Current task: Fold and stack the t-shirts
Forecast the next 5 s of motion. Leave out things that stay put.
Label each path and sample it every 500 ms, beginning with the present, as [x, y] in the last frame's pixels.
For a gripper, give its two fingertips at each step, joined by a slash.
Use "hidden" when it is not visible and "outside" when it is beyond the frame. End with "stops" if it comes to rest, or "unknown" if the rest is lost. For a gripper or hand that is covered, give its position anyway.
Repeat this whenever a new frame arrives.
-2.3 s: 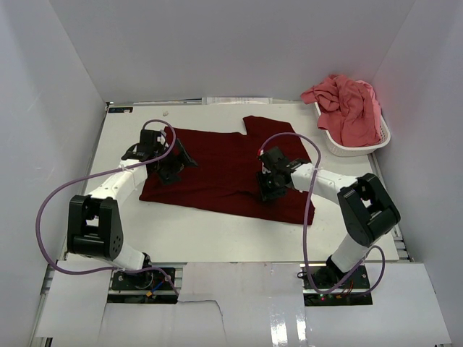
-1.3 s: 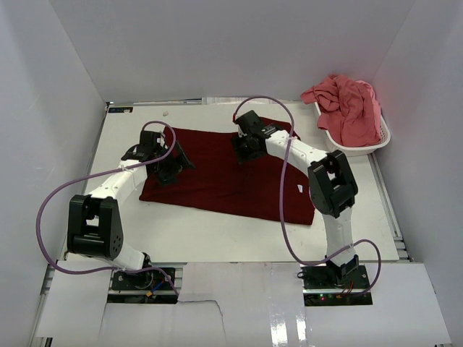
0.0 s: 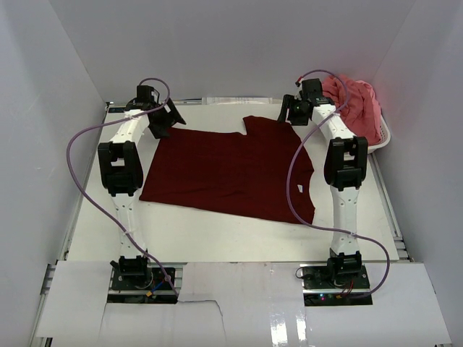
robot's left gripper: [169, 135]/[184, 123] [169, 136]/[185, 125] [169, 138]/[184, 128] [168, 139]/[184, 129] [170, 140]/[187, 130] stops
robot's right gripper: [278, 122]/[291, 124] [278, 128]/[290, 130] [281, 128]/[289, 130] [282, 134]/[282, 134] [276, 149]/[282, 149] [278, 129]/[288, 130] [282, 127]/[290, 129] [280, 130]/[284, 132] [283, 128]/[283, 128] [266, 125]/[266, 125] [261, 144]/[277, 131]

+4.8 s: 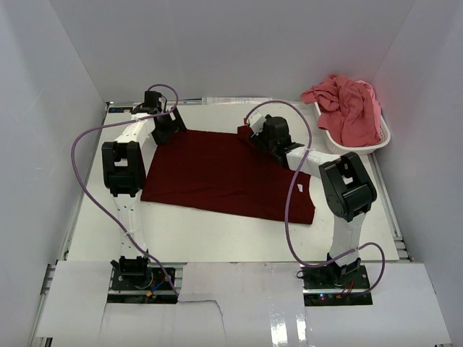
robot's left gripper: [170, 142]/[187, 133] [171, 142]/[188, 133] [163, 142]/[179, 131] [160, 142]/[176, 131] [160, 142]/[176, 131] [160, 142]/[176, 131] [160, 140]/[176, 129] [159, 132]/[173, 123] [159, 136]/[172, 128] [162, 133]/[175, 128] [163, 131]/[175, 129]
robot's right gripper: [261, 139]/[272, 129] [256, 121]/[272, 112] [260, 141]/[269, 141] [259, 151]/[269, 151] [259, 147]/[267, 147] [257, 146]/[266, 146] [260, 145]/[260, 145] [264, 132]/[264, 132] [270, 119]/[270, 119] [272, 117]/[272, 117] [274, 114]/[274, 114]

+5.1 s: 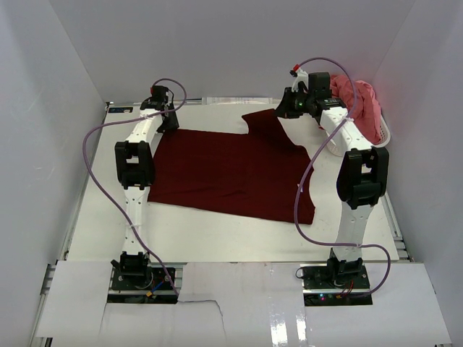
dark red t-shirt: [233, 172] [232, 171] [231, 170] [230, 168] [231, 168] [229, 171] [226, 178] [225, 181] stops
robot's left gripper: [162, 131]/[174, 129] [160, 131]/[172, 128] [162, 130]/[166, 129] [164, 129]/[164, 129] [162, 131]/[162, 131] [159, 129]/[159, 129] [155, 138]/[155, 138] [153, 140]/[154, 140] [153, 150]/[153, 150] [152, 162]/[152, 162] [135, 172]/[157, 166]
robot's right gripper: [274, 113]/[274, 113] [276, 113]/[276, 113] [276, 113]/[276, 113] [278, 109]/[278, 109] [281, 108]/[281, 108] [282, 123]/[282, 123] [281, 136]/[281, 136] [284, 148]/[284, 148] [286, 154]/[286, 154] [286, 175]/[286, 175] [278, 199]/[294, 198]

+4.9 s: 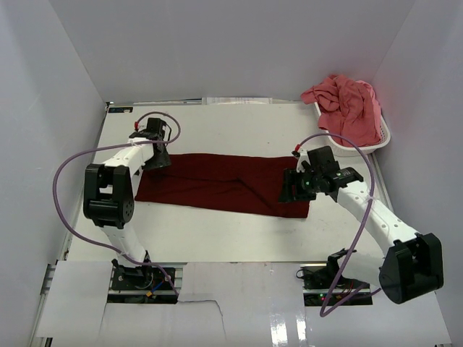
dark red t-shirt: [225, 184] [225, 184] [225, 184] [225, 184] [226, 175] stops
robot's left gripper: [138, 173]/[159, 168] [141, 149]/[162, 143] [148, 158]/[169, 152] [149, 156]/[169, 150] [149, 154]/[168, 146] [139, 144]/[156, 134] [154, 125]/[173, 115] [166, 151]/[183, 140] [163, 153]/[180, 142] [161, 154]/[179, 144] [158, 157]/[176, 147]
robot's right gripper: [279, 200]/[292, 199] [269, 185]/[285, 184] [264, 168]/[277, 168] [281, 169]/[282, 169] [281, 157]/[282, 157] [274, 150]/[283, 152] [269, 156]/[278, 157] [260, 160]/[266, 160] [259, 164]/[259, 164] [249, 180]/[249, 180] [239, 189]/[247, 191]

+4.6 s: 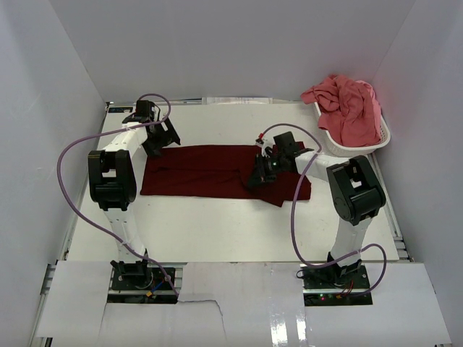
robot's left gripper: [161, 154]/[179, 144] [156, 158]/[173, 147] [147, 165]/[161, 151] [152, 168]/[165, 152] [152, 170]/[163, 155] [155, 165]/[155, 165] [150, 162]/[150, 162] [143, 160]/[144, 160] [131, 168]/[144, 158] [164, 147]/[178, 141] [166, 152]/[167, 152]
robot's right gripper: [247, 185]/[247, 185] [239, 186]/[248, 188] [247, 172]/[256, 173] [249, 174]/[258, 175] [252, 172]/[260, 173] [254, 172]/[262, 173] [264, 179]/[264, 179] [266, 179]/[266, 179] stops

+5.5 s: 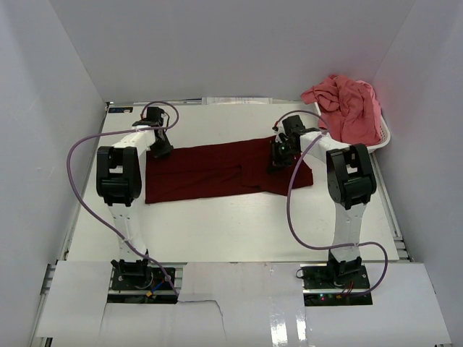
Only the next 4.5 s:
dark red t-shirt: [231, 169] [231, 167] [236, 168] [248, 176] [249, 180] [244, 183] stops
robot's left gripper: [166, 158]/[166, 158] [171, 176]/[171, 176] [193, 197]/[193, 197] [221, 221]/[221, 221] [224, 232]/[224, 232] [205, 194]/[226, 188] [189, 227]/[210, 222] [192, 238]/[210, 233] [200, 235]/[216, 230] [206, 237]/[212, 235]
robot's right gripper: [268, 171]/[268, 171] [269, 149]/[269, 149] [268, 140]/[268, 140] [264, 136]/[264, 136] [255, 133]/[257, 134] [252, 114]/[258, 118] [271, 194]/[280, 195] [274, 239]/[282, 241] [268, 244]/[276, 246] [269, 247]/[272, 248]

